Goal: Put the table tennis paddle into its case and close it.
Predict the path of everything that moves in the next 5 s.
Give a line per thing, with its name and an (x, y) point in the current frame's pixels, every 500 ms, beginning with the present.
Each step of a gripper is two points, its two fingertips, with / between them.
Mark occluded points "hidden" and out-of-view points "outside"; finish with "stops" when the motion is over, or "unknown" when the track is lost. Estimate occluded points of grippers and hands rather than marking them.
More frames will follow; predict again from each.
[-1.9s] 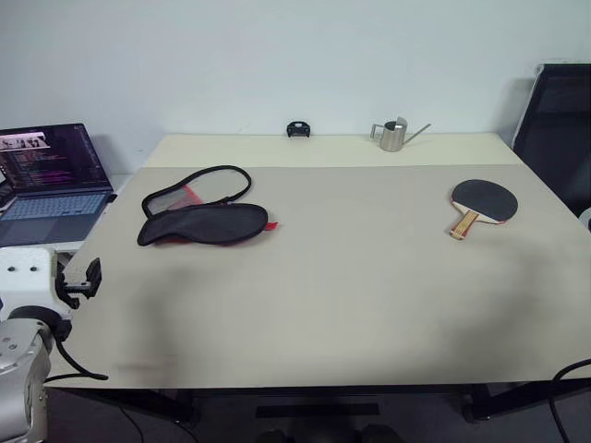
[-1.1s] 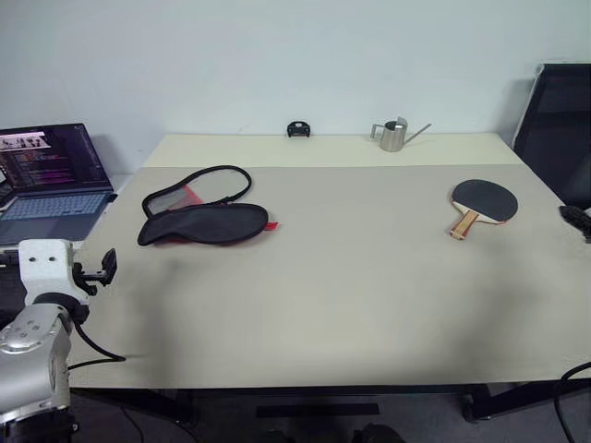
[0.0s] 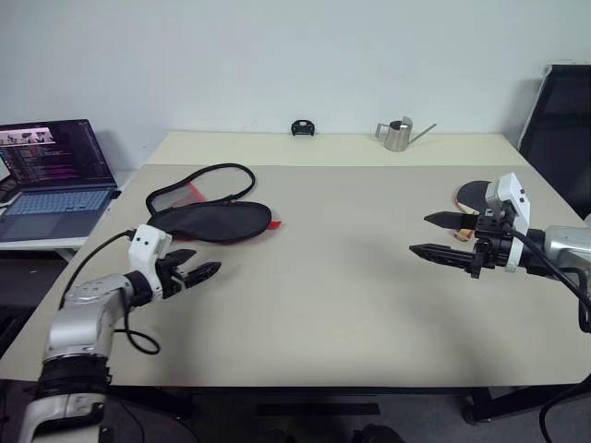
black and red paddle case: (205, 206) (205, 206) (205, 206) (214, 206) (248, 205) (274, 199) (272, 200) (275, 216) (275, 222) (277, 237) (278, 241)
white plush keychain: hidden hidden hidden hidden (235, 221) (249, 218) (253, 221) hidden hidden hidden hidden
left gripper: (197, 252)/(222, 263) (211, 251)/(235, 253) (207, 240)/(230, 235) (227, 230)/(235, 229) (275, 219)/(280, 221) (319, 212)/(324, 214) (350, 211)/(356, 214) (345, 269)/(351, 272) (345, 262)/(351, 266) (333, 333)/(338, 337) (310, 274)/(324, 299)
right gripper: (424, 218)/(409, 247) (422, 218)/(406, 246) (422, 219)/(406, 246) (423, 217)/(407, 246) (426, 221)/(409, 248) (428, 222)/(411, 250) (430, 222)/(413, 251) (432, 223)/(416, 253) (433, 221)/(417, 251) (432, 227)/(420, 260) (415, 232)/(404, 264)

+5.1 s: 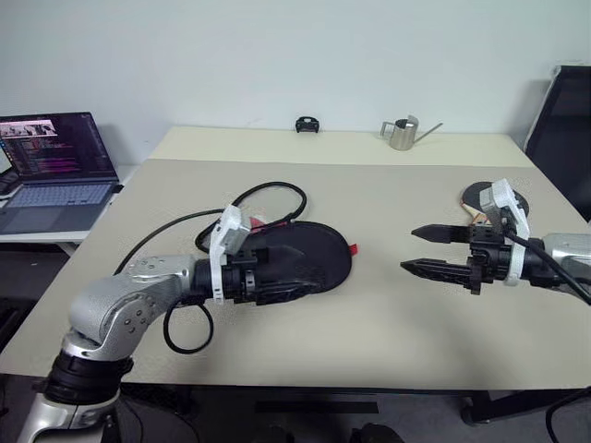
black and red paddle case: (278, 241) (277, 241) (277, 240) (276, 240) (277, 237) (282, 228) (280, 225) (278, 216) (288, 212) (298, 209) (295, 213)
left gripper: (306, 255)/(321, 285) (278, 250)/(293, 271) (258, 254)/(272, 264) (237, 258)/(251, 258) (260, 257)/(265, 253) (294, 244)/(297, 240) (292, 247)/(295, 245) (306, 232)/(309, 231) (324, 229)/(328, 227) (336, 222)/(341, 221) (318, 243)/(339, 251)
right gripper: (411, 233)/(400, 264) (397, 238)/(386, 269) (389, 242)/(378, 274) (380, 246)/(370, 278) (390, 250)/(381, 283) (395, 246)/(387, 281) (399, 246)/(390, 281) (401, 246)/(392, 281) (403, 245)/(393, 280) stops

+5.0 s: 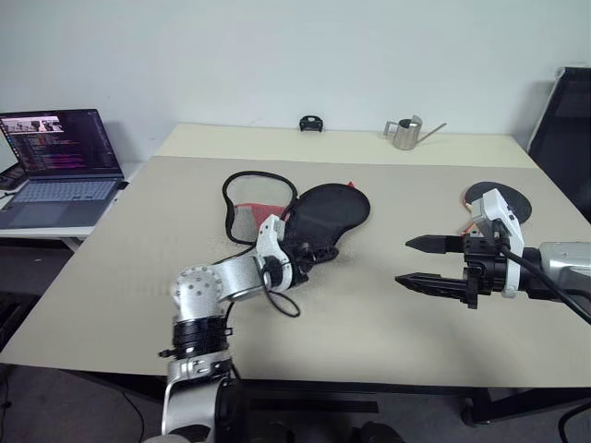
black and red paddle case: (295, 213) (295, 213) (291, 213) (288, 214) (283, 215) (282, 214) (309, 225) (324, 237) (334, 241) (343, 244) (342, 245)
table tennis paddle: (495, 208) (495, 208) (491, 206) (487, 204) (482, 202) stops
white plush keychain: hidden hidden hidden hidden hidden hidden (278, 221) (281, 225) (286, 227) (294, 225) (294, 225)
left gripper: (318, 243)/(339, 251) (309, 272)/(334, 288) (248, 227)/(272, 244) (210, 199)/(235, 216) (205, 196)/(232, 213) (206, 199)/(232, 216) (234, 212)/(257, 233) (255, 223)/(275, 246) (265, 228)/(285, 252) (269, 228)/(289, 251) (273, 229)/(292, 252)
right gripper: (405, 244)/(394, 279) (401, 232)/(389, 264) (357, 229)/(343, 243) (323, 232)/(312, 236) (302, 236)/(292, 236) (304, 236)/(299, 237) (341, 249)/(337, 252) (363, 259)/(359, 262) (378, 259)/(374, 262) (391, 267)/(387, 269) (406, 250)/(397, 253)

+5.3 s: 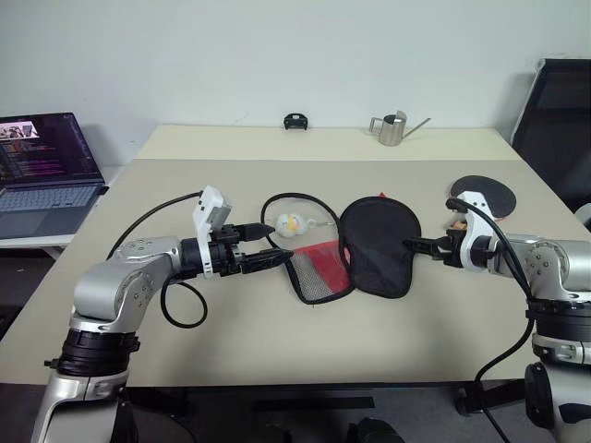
table tennis paddle: (481, 201) (481, 201) (481, 201) (479, 200) (477, 199) (485, 199) (485, 239) (478, 253) (476, 255) (474, 254) (466, 252)
left gripper: (276, 229)/(295, 253) (301, 202)/(320, 230) (313, 193)/(332, 223) (313, 193)/(332, 223) (311, 196)/(331, 224) (311, 202)/(330, 230) (327, 213)/(344, 243) (335, 220)/(350, 254) (336, 224)/(349, 258) (334, 224)/(347, 258) (329, 225)/(342, 259)
right gripper: (416, 240)/(403, 243) (460, 214)/(424, 215) (476, 215)/(437, 214) (471, 222)/(445, 218) (463, 224)/(450, 219) (478, 221)/(467, 218) (487, 268)/(474, 268) (486, 285)/(450, 289) (485, 284)/(444, 283) (480, 281)/(447, 275) (466, 281)/(453, 278)

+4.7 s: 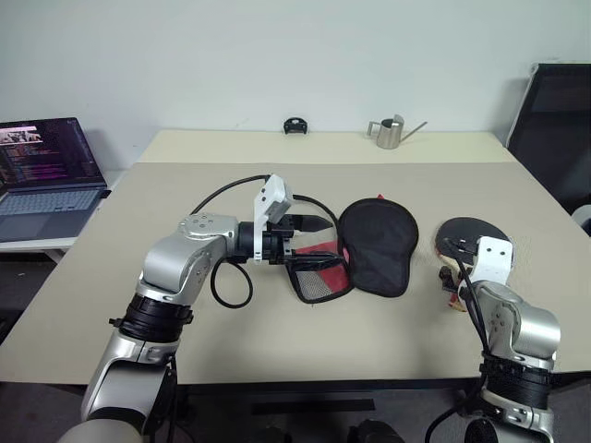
table tennis paddle: (473, 254) (465, 244) (461, 224) (407, 199) (393, 212) (384, 229) (379, 235) (377, 236) stops
left gripper: (333, 224)/(346, 258) (318, 225)/(332, 259) (293, 225)/(307, 258) (291, 225)/(305, 257) (290, 225)/(305, 257) (292, 226)/(307, 258) (292, 226)/(307, 258) (291, 227)/(307, 258) (289, 227)/(305, 258) (285, 226)/(302, 256) (279, 227)/(294, 257)
right gripper: (477, 281)/(447, 274) (465, 274)/(452, 272) (463, 258)/(450, 257) (414, 235)/(401, 234) (400, 245)/(387, 244) (392, 260)/(380, 259) (388, 266)/(375, 265) (382, 264)/(364, 262) (376, 258)/(348, 256) (372, 251)/(340, 253) (351, 249)/(315, 267)

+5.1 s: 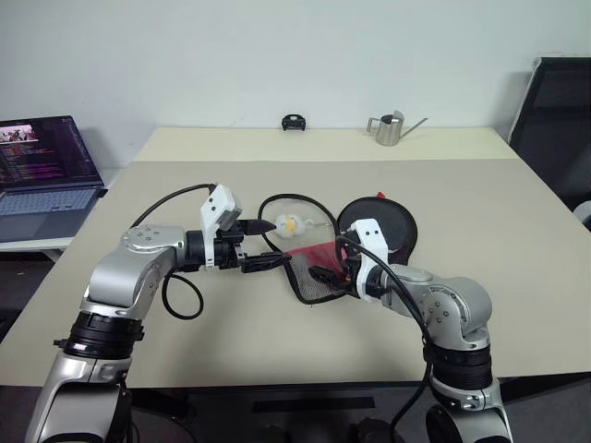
black and red paddle case: (342, 246) (342, 246) (342, 246) (343, 246) (353, 245) (377, 241) (385, 246) (384, 246) (382, 246) (379, 245) (376, 245)
table tennis paddle: (372, 237) (376, 237) (381, 238) (379, 238) (385, 238) (387, 238) (384, 238) (383, 238) (382, 238) (379, 238) (376, 237)
left gripper: (277, 227)/(292, 258) (278, 228)/(293, 258) (254, 219)/(274, 245) (255, 242)/(275, 263) (288, 240)/(308, 262) (339, 215)/(357, 241) (361, 218)/(378, 245) (318, 216)/(332, 245) (297, 220)/(311, 250) (289, 222)/(305, 252) (282, 224)/(298, 254)
right gripper: (346, 248)/(309, 270) (358, 252)/(324, 274) (375, 219)/(349, 236) (400, 219)/(377, 246) (392, 218)/(373, 249) (397, 218)/(377, 248) (413, 221)/(389, 245) (421, 240)/(393, 252) (416, 248)/(391, 255) (406, 252)/(388, 258) (396, 257)/(384, 260)

